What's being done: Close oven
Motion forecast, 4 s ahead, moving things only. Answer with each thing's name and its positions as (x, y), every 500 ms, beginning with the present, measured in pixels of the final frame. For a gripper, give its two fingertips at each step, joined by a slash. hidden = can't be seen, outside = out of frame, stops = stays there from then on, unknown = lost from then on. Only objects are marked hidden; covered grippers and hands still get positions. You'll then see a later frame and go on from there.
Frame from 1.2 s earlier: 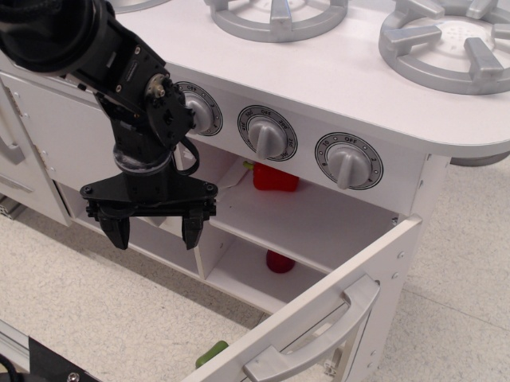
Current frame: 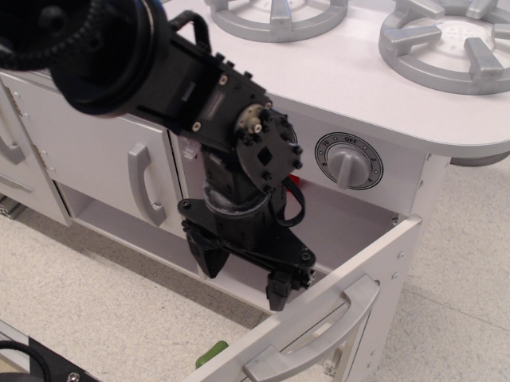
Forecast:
white oven door with window and gray handle: (304, 368) (304, 368) (292, 357) (276, 328) (271, 315) (269, 310) (269, 299) (273, 276) (280, 257)
black robot gripper: (212, 277)/(276, 310) (231, 305)/(287, 351) (216, 289)/(270, 333) (187, 251)/(242, 286) (173, 247)/(229, 280) (164, 253)/(219, 286) (159, 244)/(216, 276) (171, 233)/(230, 255) (184, 216)/(243, 231)

